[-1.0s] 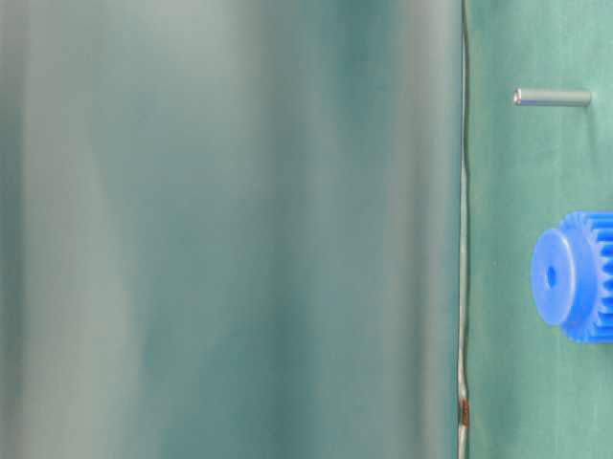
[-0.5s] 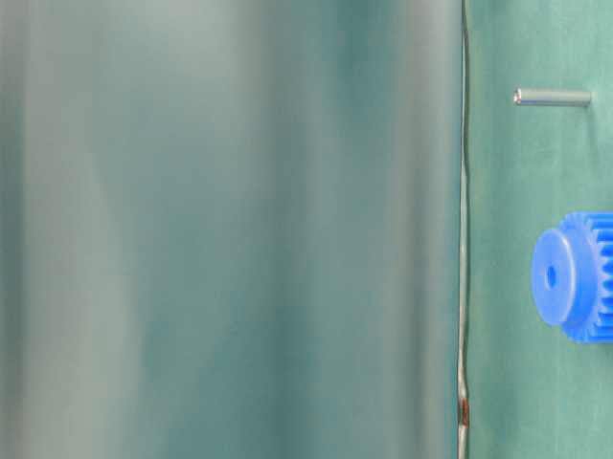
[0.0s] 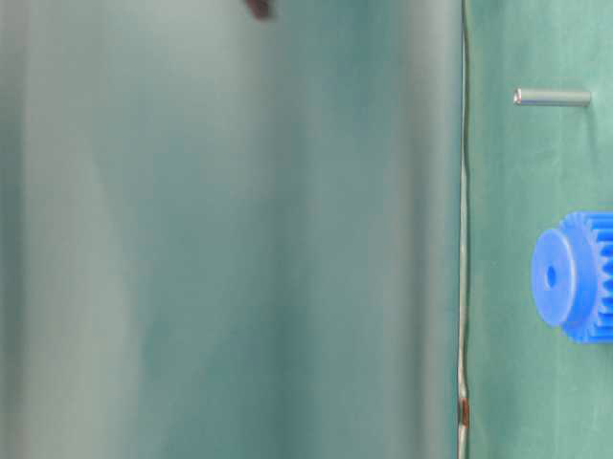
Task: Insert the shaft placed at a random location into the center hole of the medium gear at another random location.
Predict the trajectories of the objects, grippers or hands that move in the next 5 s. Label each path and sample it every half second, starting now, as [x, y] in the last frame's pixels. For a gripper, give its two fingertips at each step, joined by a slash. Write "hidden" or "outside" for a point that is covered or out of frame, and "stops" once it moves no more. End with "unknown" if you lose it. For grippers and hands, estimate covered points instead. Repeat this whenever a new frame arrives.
silver metal shaft: [553, 98] [553, 98] [553, 98] [551, 97] [501, 105] [452, 107] [448, 127] [461, 179] [480, 217] [498, 255] [505, 280]
black robot gripper: [267, 17]/[259, 15] [430, 79]/[410, 76] [527, 108]/[498, 99] [522, 104]/[513, 102] [471, 112]/[463, 110] [423, 114]/[417, 112] [418, 134]/[412, 132] [429, 187]/[422, 184] [447, 227]/[440, 223] [464, 267]/[458, 262] [470, 293]/[464, 287]

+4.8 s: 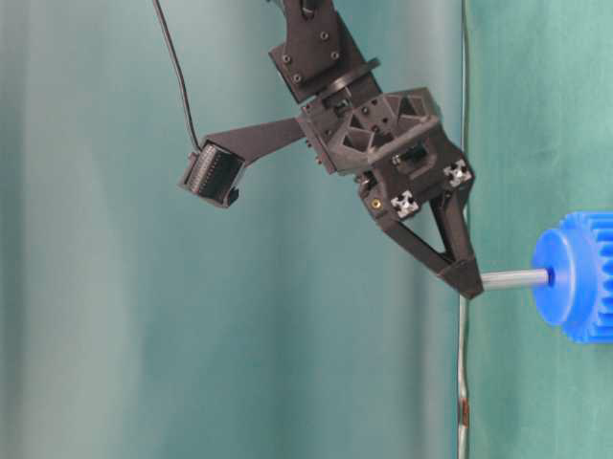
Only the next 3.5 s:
silver metal shaft: [511, 279] [494, 281] [490, 282] [529, 278] [546, 278] [563, 278] [577, 278] [578, 278]
black robot gripper: [476, 293]/[469, 287] [459, 294]/[453, 288] [455, 295]/[449, 289] [498, 291]/[492, 285] [515, 290]/[508, 285] [531, 290]/[524, 284] [543, 290]/[535, 283] [540, 294]/[525, 276]

